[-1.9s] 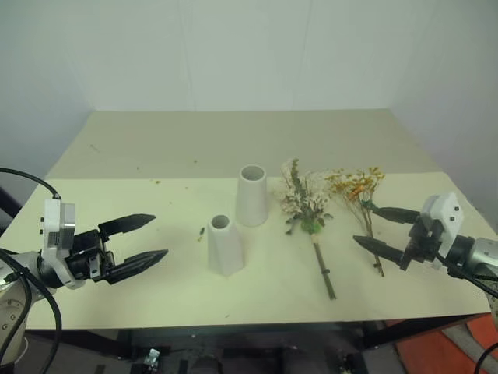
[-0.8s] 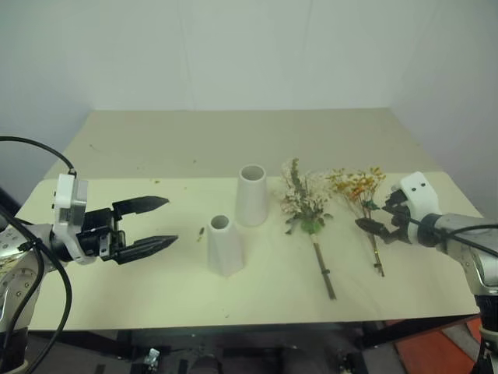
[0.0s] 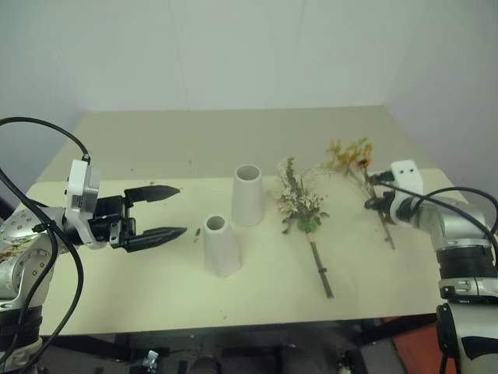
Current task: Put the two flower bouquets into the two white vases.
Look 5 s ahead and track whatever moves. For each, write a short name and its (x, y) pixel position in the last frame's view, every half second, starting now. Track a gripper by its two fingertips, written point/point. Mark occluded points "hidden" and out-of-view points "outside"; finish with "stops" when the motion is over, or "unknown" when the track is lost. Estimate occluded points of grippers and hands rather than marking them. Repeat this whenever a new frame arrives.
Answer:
yellow bouquet with sunflower: (361, 178) (322, 70) (280, 52) (243, 67) (233, 91) (234, 123) (237, 136) stops
white bouquet with pink roses: (303, 213) (303, 213) (303, 213) (303, 213) (303, 213) (303, 213) (303, 213) (303, 213) (303, 213) (318, 197) (372, 93)
left gripper: (181, 190)/(187, 229) (192, 168)/(205, 199) (190, 162)/(205, 192) (184, 159)/(200, 189) (178, 161)/(194, 192) (178, 162)/(194, 193) (183, 163)/(197, 194) (185, 169)/(198, 201) (186, 172)/(199, 205) (185, 172)/(199, 204) (188, 168)/(199, 200)
right gripper: (369, 200)/(364, 206) (317, 103)/(312, 104) (275, 91)/(270, 91) (242, 107)/(237, 108) (236, 122)/(229, 127) (251, 137)/(238, 157) (301, 176)/(285, 198) (313, 222)/(301, 246) (306, 240)/(301, 249) (320, 222)/(317, 227) (349, 143)/(345, 146)

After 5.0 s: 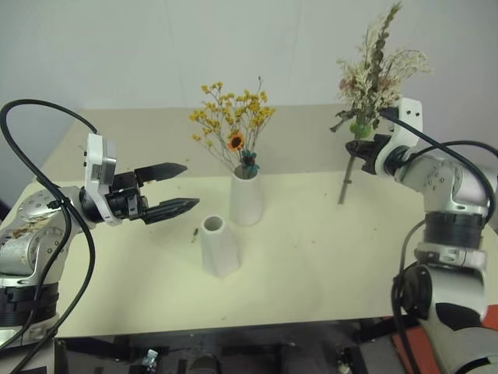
white bouquet with pink roses: (372, 93) (377, 42) (314, 45) (278, 54) (252, 60) (240, 67) (232, 81) (222, 96) (209, 108) (203, 121) (197, 142)
left gripper: (188, 168)/(199, 200) (182, 169)/(192, 202) (163, 178)/(169, 211) (156, 189)/(162, 227) stops
right gripper: (349, 143)/(345, 146) (331, 90)/(328, 91) (272, 110)/(267, 114) (238, 124)/(233, 128) (216, 132)/(212, 136) (209, 140)/(204, 144) (209, 154)/(204, 159) (205, 170)/(201, 175) (198, 179)/(194, 185) (199, 191)/(196, 198) (214, 196)/(205, 214)

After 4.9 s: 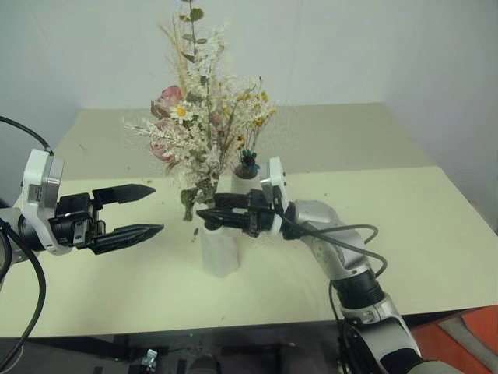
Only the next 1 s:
white bouquet with pink roses: (199, 139) (189, 154) (179, 168)
left gripper: (156, 189)/(164, 226) (158, 192)/(169, 227) (161, 195)/(174, 228)
right gripper: (205, 196)/(196, 213) (250, 198)/(243, 222) (296, 201)/(289, 230)

